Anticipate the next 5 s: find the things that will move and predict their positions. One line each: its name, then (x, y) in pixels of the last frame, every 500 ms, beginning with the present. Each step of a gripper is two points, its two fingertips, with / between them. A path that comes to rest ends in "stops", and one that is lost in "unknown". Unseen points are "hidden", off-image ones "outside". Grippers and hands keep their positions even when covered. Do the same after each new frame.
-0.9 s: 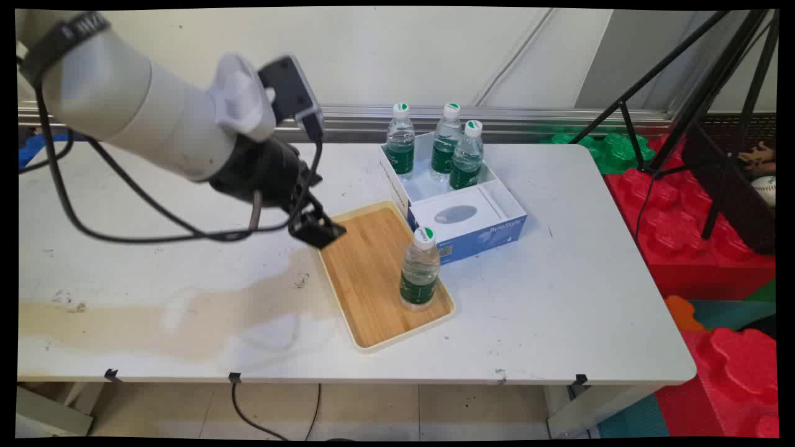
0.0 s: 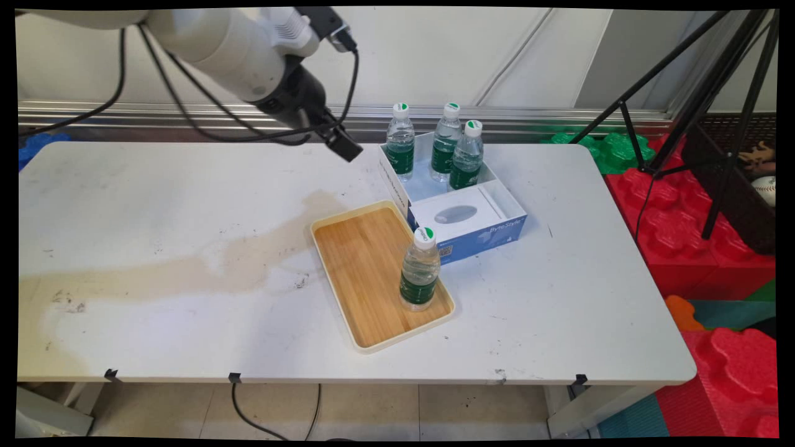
water bottle with green label: (400, 142) (400, 142) (400, 142) (400, 142) (402, 142) (402, 140) (391, 136) (380, 132) (378, 166) (388, 199) (393, 211)
black robot gripper: (352, 159)/(360, 149) (380, 146)/(386, 135) (399, 148)/(404, 135) (418, 150)/(421, 134) (420, 152)/(421, 133) (418, 147)/(419, 131) (406, 145)/(409, 128) (395, 143)/(398, 126) (391, 180)/(396, 160) (399, 213)/(406, 192) (403, 225)/(410, 204)

